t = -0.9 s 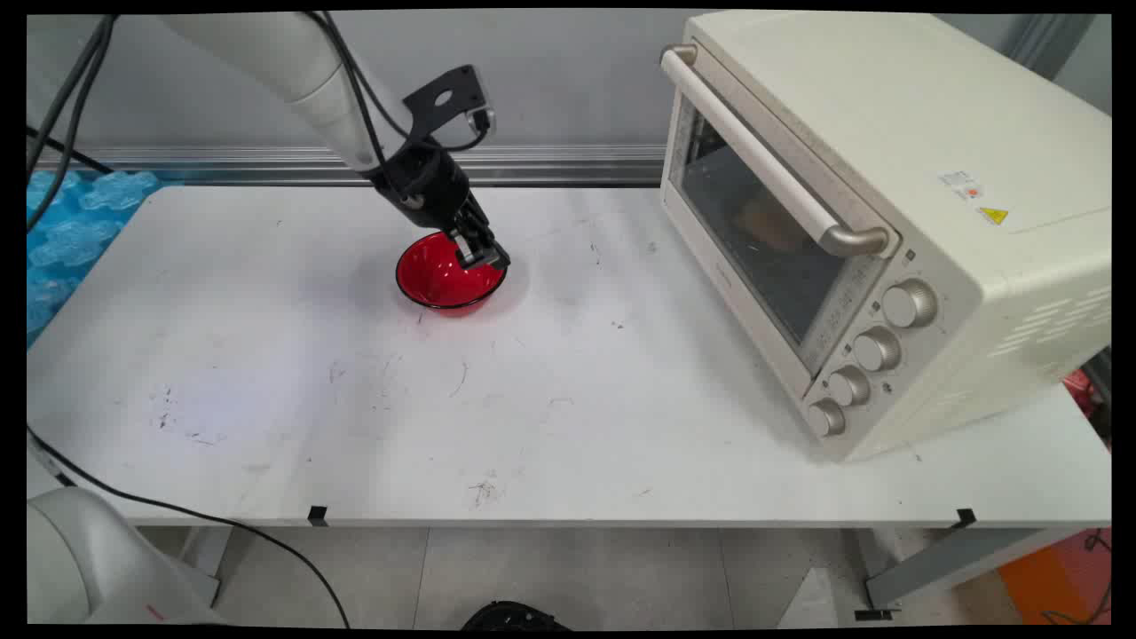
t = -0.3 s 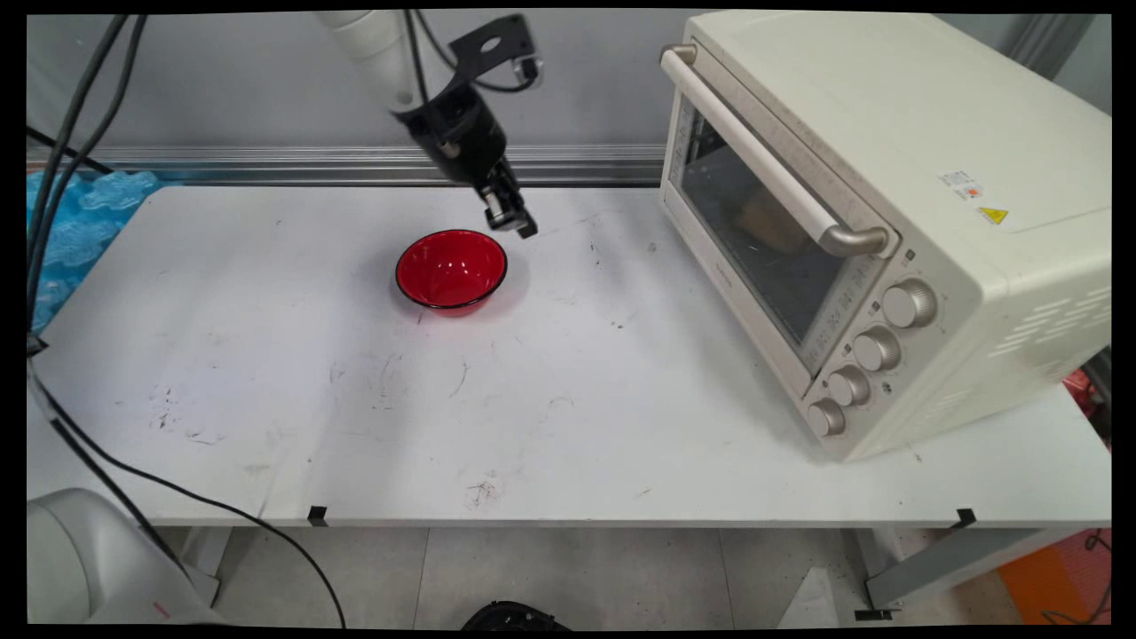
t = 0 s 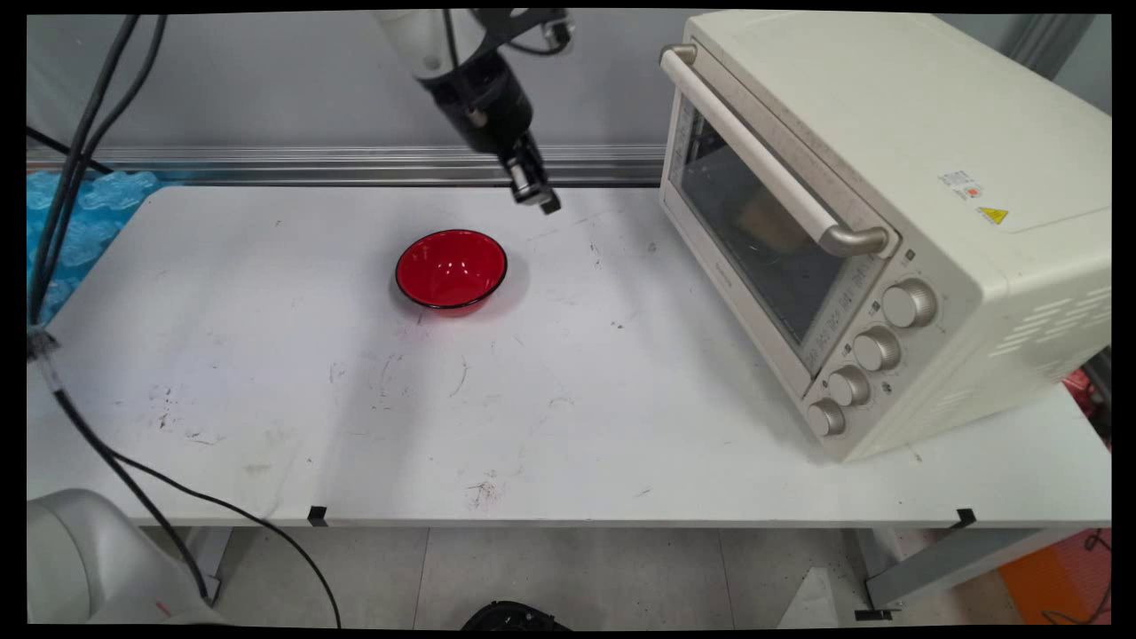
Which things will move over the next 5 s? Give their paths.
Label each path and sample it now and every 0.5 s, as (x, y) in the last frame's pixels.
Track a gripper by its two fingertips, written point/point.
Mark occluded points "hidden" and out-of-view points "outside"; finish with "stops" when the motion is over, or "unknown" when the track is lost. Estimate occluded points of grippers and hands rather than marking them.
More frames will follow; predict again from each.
black robot gripper: (554, 209)/(548, 202) (590, 170)/(584, 165) (621, 141)/(616, 136) (653, 119)/(648, 114) (682, 99)/(676, 94) (709, 86)/(704, 81) (732, 92)/(727, 87) (747, 105)/(742, 100) (759, 117)/(753, 111) (761, 127)/(756, 122) (761, 137)/(756, 131)

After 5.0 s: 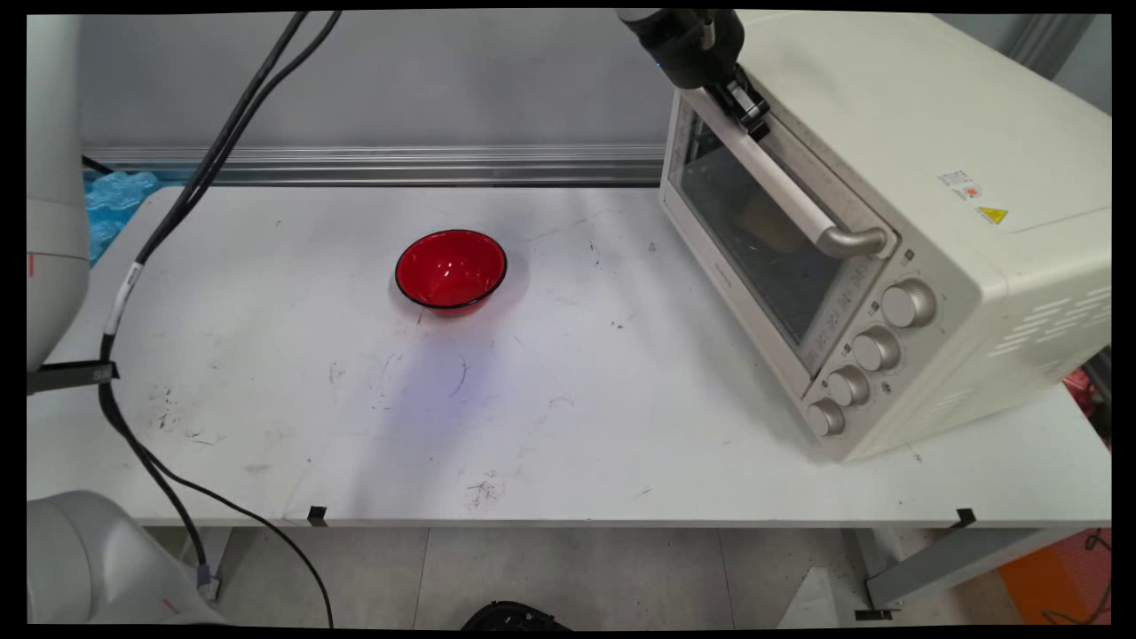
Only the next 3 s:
oven door with glass window: (760, 218) (748, 223) (727, 234) (707, 242) (686, 256) (667, 271) (655, 282)
black robot gripper: (761, 137)/(756, 131) (737, 153)/(731, 148) (696, 183)/(691, 178) (658, 211)/(652, 206) (617, 236)/(612, 230) (590, 257)/(585, 252) (579, 270)/(573, 264)

